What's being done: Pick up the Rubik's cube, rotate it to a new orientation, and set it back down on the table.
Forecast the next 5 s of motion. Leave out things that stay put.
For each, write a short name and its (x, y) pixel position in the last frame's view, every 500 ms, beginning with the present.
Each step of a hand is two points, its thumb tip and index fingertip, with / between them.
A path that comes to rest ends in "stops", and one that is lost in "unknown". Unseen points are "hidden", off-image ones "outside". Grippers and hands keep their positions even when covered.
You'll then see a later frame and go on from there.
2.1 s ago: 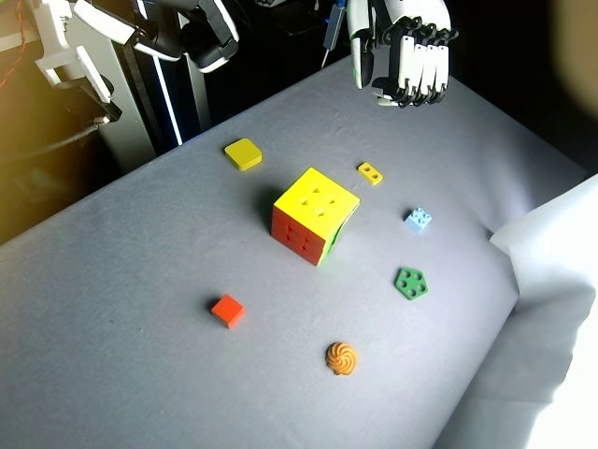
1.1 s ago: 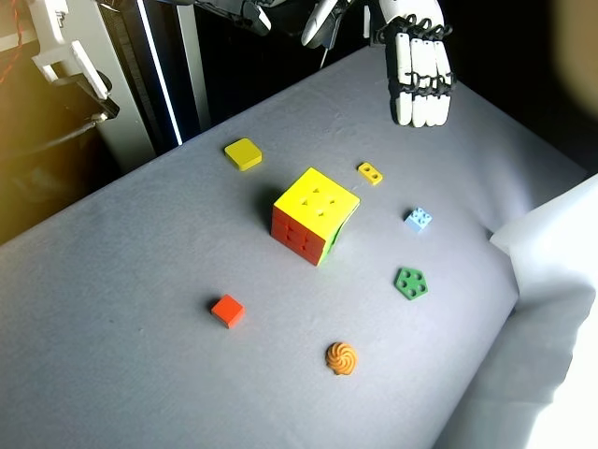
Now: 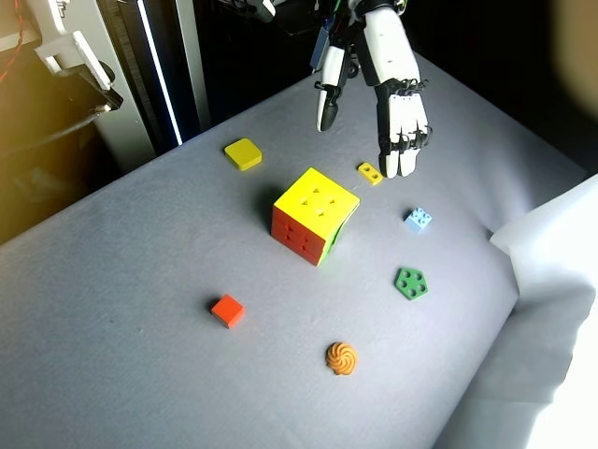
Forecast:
right robot hand: (323, 128)/(390, 175) (307, 134)/(376, 187) (291, 140)/(362, 199) (283, 152)/(353, 211) (281, 161)/(359, 224) (286, 168)/(361, 231) (288, 173)/(361, 234) (290, 180)/(355, 241) (287, 187)/(358, 249) (286, 193)/(360, 254) (285, 194)/(360, 255)

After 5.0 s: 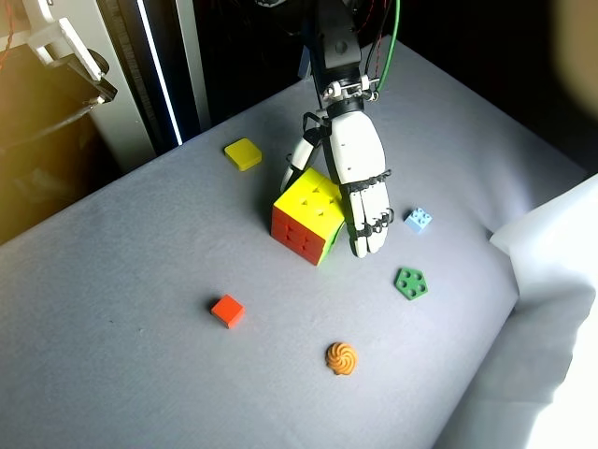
Rubik's cube: (314, 216) (314, 216) (313, 217) (306, 207) (314, 202) (319, 196) (323, 193) (326, 190) (326, 189) (329, 189) (336, 190)
left robot hand: outside outside outside outside outside outside outside (234, 154)/(305, 137) (233, 165)/(302, 149) (231, 171)/(296, 155) (236, 177)/(298, 163)
right robot hand: (285, 194)/(360, 255) (287, 193)/(354, 254) (287, 193)/(339, 243) (282, 180)/(330, 238) (292, 167)/(341, 236) (298, 159)/(348, 231) (302, 154)/(352, 228) (306, 149)/(357, 225) (305, 147)/(356, 224) (306, 150)/(360, 225) (310, 155)/(368, 225)

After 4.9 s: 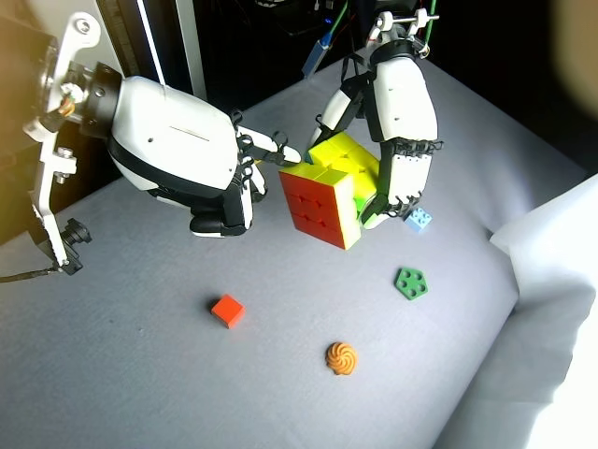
Rubik's cube: (335, 190) (341, 190) (346, 191) (347, 192) (346, 192) (344, 192) (339, 191) (335, 191) (328, 192) (324, 194) (325, 199)
left robot hand: (234, 174)/(297, 159) (245, 185)/(301, 174) (255, 191)/(308, 179) (259, 195)/(310, 183) (254, 200)/(307, 188) (254, 195)/(308, 181) (259, 174)/(321, 154) (262, 162)/(338, 139) (257, 176)/(339, 153) (253, 188)/(338, 166) (254, 191)/(332, 173)
right robot hand: (309, 153)/(365, 225) (314, 162)/(377, 225) (319, 165)/(383, 227) (318, 164)/(383, 227) (317, 163)/(382, 227) (314, 161)/(378, 227) (312, 157)/(372, 227) (310, 157)/(366, 227) (308, 160)/(357, 228) (306, 165)/(349, 229) (308, 171)/(346, 234)

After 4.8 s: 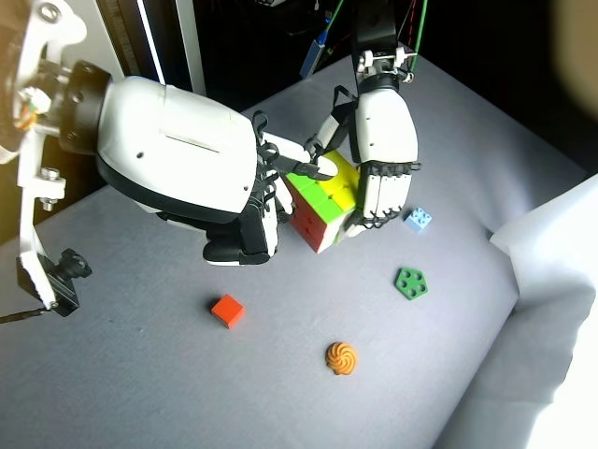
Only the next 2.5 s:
Rubik's cube: (325, 198) (326, 200) (324, 199) (318, 206) (316, 210) (316, 210)
left robot hand: (255, 190)/(334, 171) (253, 193)/(329, 175) (253, 194)/(330, 176) (251, 195)/(326, 177) (252, 195)/(325, 177) (247, 193)/(318, 177)
right robot hand: (307, 170)/(347, 233) (309, 173)/(346, 235) (307, 173)/(343, 234) (299, 171)/(358, 242) (286, 165)/(370, 246) (301, 149)/(403, 232)

